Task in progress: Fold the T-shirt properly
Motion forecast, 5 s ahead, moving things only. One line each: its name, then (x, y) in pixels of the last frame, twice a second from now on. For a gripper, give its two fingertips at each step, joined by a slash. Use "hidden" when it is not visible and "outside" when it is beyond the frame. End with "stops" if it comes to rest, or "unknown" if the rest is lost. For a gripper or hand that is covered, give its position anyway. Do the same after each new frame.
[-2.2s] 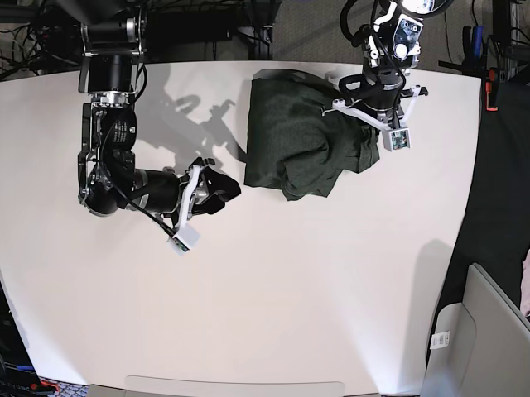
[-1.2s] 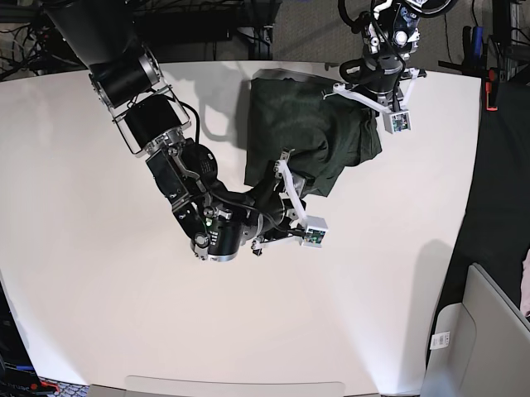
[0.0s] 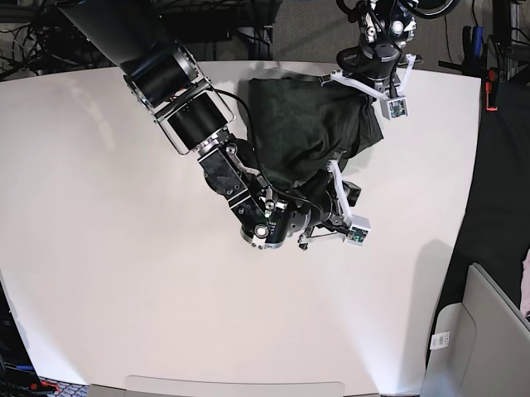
robot's left gripper: (365, 100)/(364, 101) (399, 105)/(392, 108) (404, 153)/(396, 155) (357, 179)/(338, 174) (337, 188)/(317, 181) (320, 195)/(301, 187) (317, 181)/(304, 176) (353, 211)/(349, 210) (325, 194)/(307, 186) (324, 192)/(309, 186) (334, 207)/(333, 206)
robot's right gripper: (353, 186)/(351, 190) (327, 200)/(317, 212) (314, 196)/(305, 208) (267, 201)/(257, 212) (249, 199)/(240, 208) (245, 200)/(235, 209) (234, 203)/(224, 211) (232, 206)/(222, 214) (233, 200)/(223, 208) (228, 196)/(218, 204) (210, 195)/(200, 202)

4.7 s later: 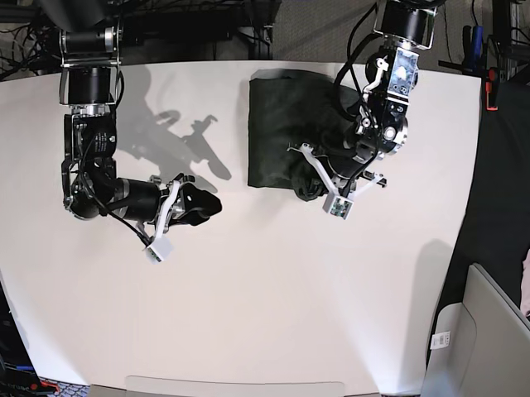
dark green T-shirt: (307, 133) (309, 138) (309, 138) (309, 138) (309, 138) (303, 142) (294, 144) (284, 147) (276, 150) (267, 156) (259, 162)
robot's left gripper: (316, 187)/(315, 186) (350, 206)/(349, 206) (357, 194)/(343, 193) (393, 146)/(379, 145) (382, 101)/(378, 101) (365, 111)/(361, 111) (366, 160)/(363, 160) (332, 198)/(329, 197) (376, 176)/(372, 175) (332, 134)/(328, 133) (302, 161)/(299, 160)
robot's right gripper: (221, 199)/(211, 207) (212, 196)/(202, 204) (224, 197)/(214, 205) (287, 217)/(276, 229) (295, 197)/(290, 204) (277, 171)/(272, 179) (247, 151)/(243, 159) (206, 151)/(200, 158) (205, 159)/(198, 166) (204, 166)/(197, 172) (191, 164)/(184, 169)

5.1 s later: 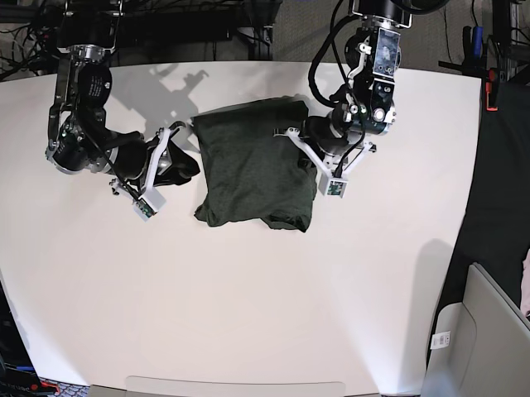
dark green T-shirt: (257, 163) (257, 163) (257, 163) (224, 175) (182, 190) (141, 204) (141, 204) (133, 206) (121, 208) stops
robot's left gripper: (308, 160)/(305, 159) (358, 149)/(354, 149) (420, 151)/(417, 152) (427, 148)/(423, 149) (430, 143)/(427, 143) (430, 137)/(427, 138) (429, 130)/(425, 130) (431, 124)/(427, 125) (431, 124)/(427, 125) (436, 82)/(432, 83) (424, 31)/(423, 32)
robot's right gripper: (196, 163)/(190, 169) (263, 146)/(258, 154) (283, 124)/(279, 131) (255, 136)/(251, 142) (181, 168)/(175, 173) (141, 187)/(135, 192) (173, 202)/(167, 207) (149, 209)/(143, 213) (152, 212)/(146, 216) (152, 151)/(145, 156) (142, 77)/(136, 82)

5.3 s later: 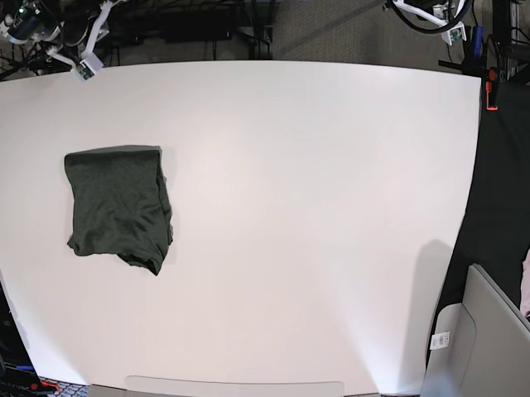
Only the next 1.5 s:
robot's left gripper: (423, 14)/(422, 15) outside outside outside
robot's right gripper: (124, 34)/(117, 39) outside outside (206, 10)/(200, 12)

